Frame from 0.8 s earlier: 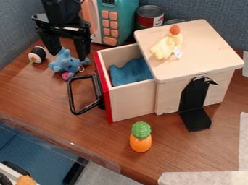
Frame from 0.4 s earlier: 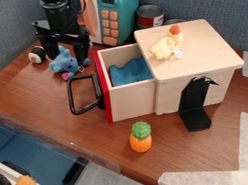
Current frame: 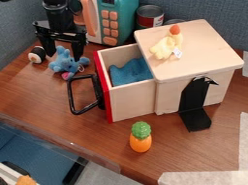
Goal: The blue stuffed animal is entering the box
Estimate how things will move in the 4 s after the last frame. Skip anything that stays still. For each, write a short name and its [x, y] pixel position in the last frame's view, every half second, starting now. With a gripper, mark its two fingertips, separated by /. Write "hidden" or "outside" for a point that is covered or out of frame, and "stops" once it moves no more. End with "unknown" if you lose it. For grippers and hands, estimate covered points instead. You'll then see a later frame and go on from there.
blue stuffed animal: [67, 63] [67, 63] [67, 64] [72, 63] [116, 24] [152, 50] [123, 63] [110, 67] [129, 70]
yellow plush chick: [167, 44] [167, 44] [167, 44] [167, 44] [167, 44] [185, 47] [189, 48] stops
black robot gripper: [51, 56]/[76, 61] [52, 60]/[74, 64] [55, 63]/[66, 65] [62, 58]/[68, 60] [100, 22]/[106, 24] [135, 55]/[141, 57] [107, 64]/[114, 66] [99, 68]/[106, 70] [118, 66]/[127, 68]

